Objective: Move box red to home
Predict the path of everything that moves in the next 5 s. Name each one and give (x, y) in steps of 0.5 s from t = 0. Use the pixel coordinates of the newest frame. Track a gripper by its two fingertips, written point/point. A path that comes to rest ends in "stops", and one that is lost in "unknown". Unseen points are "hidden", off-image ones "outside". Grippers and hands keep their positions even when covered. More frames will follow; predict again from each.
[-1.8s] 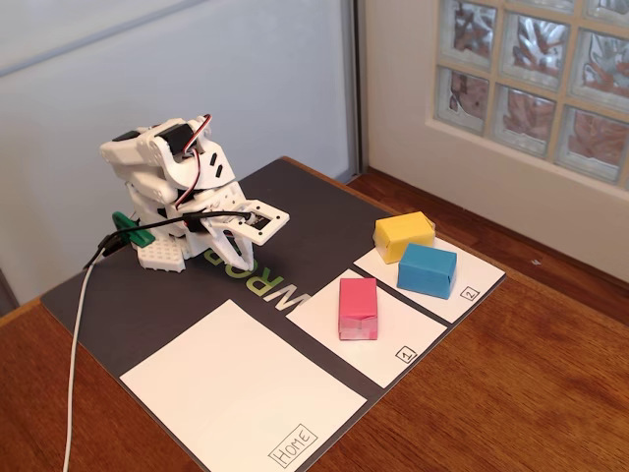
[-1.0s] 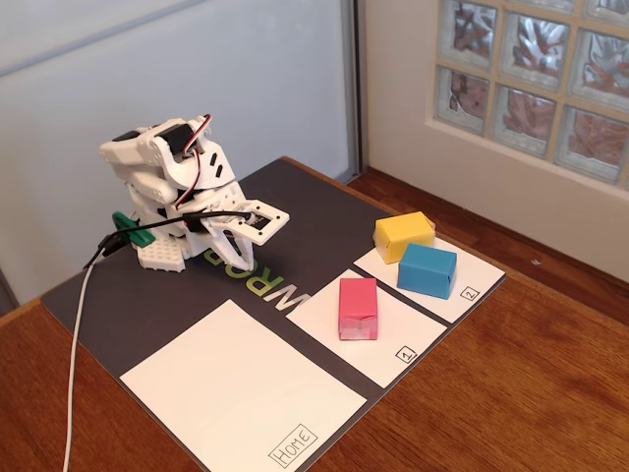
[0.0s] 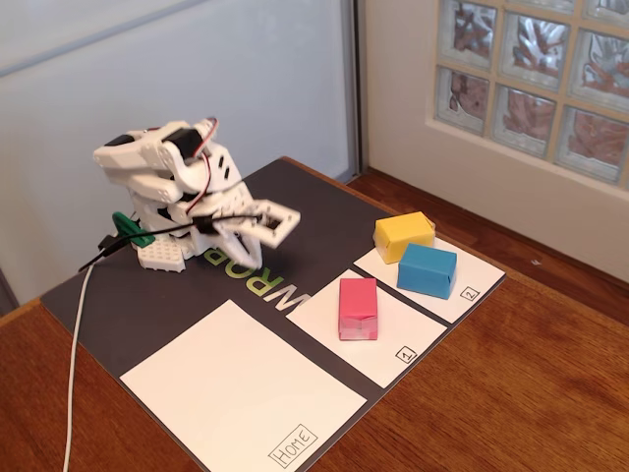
gripper: (258, 266)/(258, 266) (311, 237)/(311, 237) (338, 247)/(338, 247) (346, 268)/(346, 268) (380, 259)/(380, 259) (364, 260)/(364, 260) (363, 271)/(363, 271) (375, 280)/(325, 281) (381, 277)/(318, 281) (379, 276)/(329, 279) (379, 275)/(334, 278)

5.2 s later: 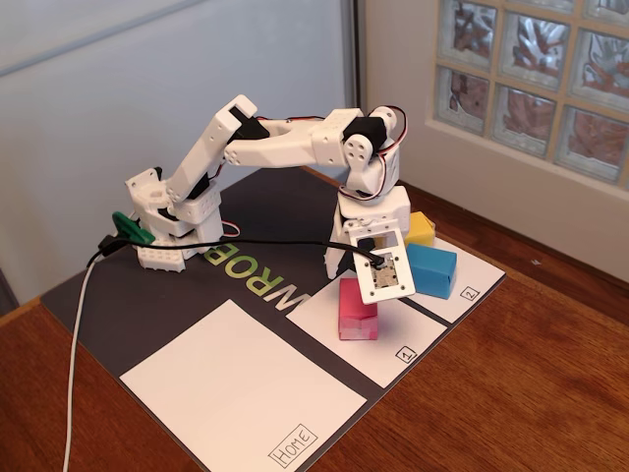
red box: (358, 309) (358, 309) (362, 312) (361, 312) (361, 313) (361, 313) (361, 313) (361, 311) (354, 278) (310, 256) (250, 288)
gripper: (381, 274)/(336, 278) (367, 281)/(319, 284) (371, 285)/(318, 289) (370, 273)/(321, 278) (383, 295)/(328, 299) (387, 307)/(333, 309) (389, 310)/(341, 312) (382, 314)/(352, 316) (363, 275)/(333, 284) (311, 253)/(280, 267) (257, 283)/(223, 298)

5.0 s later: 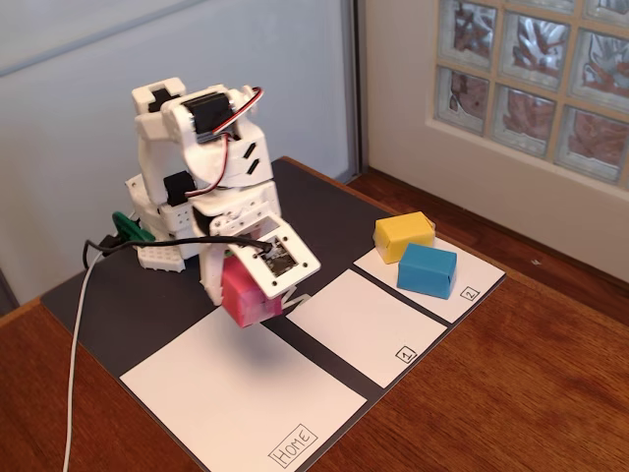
red box: (250, 288) (237, 303) (241, 325) (241, 349) (233, 369) (235, 375) stops
gripper: (257, 283)/(223, 298) (247, 299)/(214, 317) (250, 323)/(220, 343) (237, 333)/(211, 355) (225, 360)/(197, 381) (244, 369)/(217, 389) (245, 368)/(218, 389) (246, 360)/(192, 401) (238, 326)/(184, 361) (230, 285)/(187, 306) (231, 241)/(216, 249)

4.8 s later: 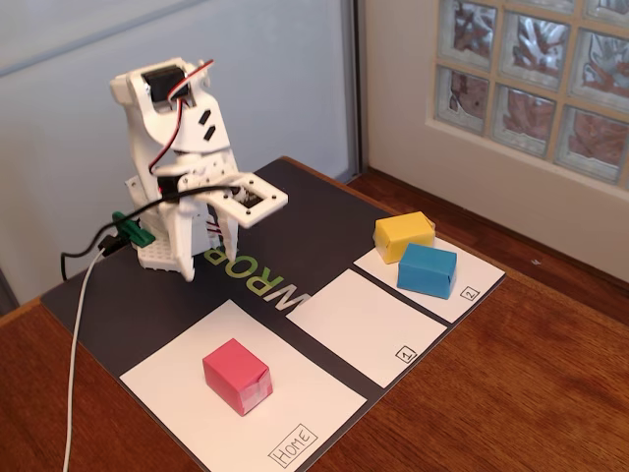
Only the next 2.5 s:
gripper: (232, 259)/(195, 277) (226, 225)/(226, 225) (222, 226)/(222, 226) (225, 253)/(225, 253) (233, 269)/(233, 269) (238, 270)/(238, 270)

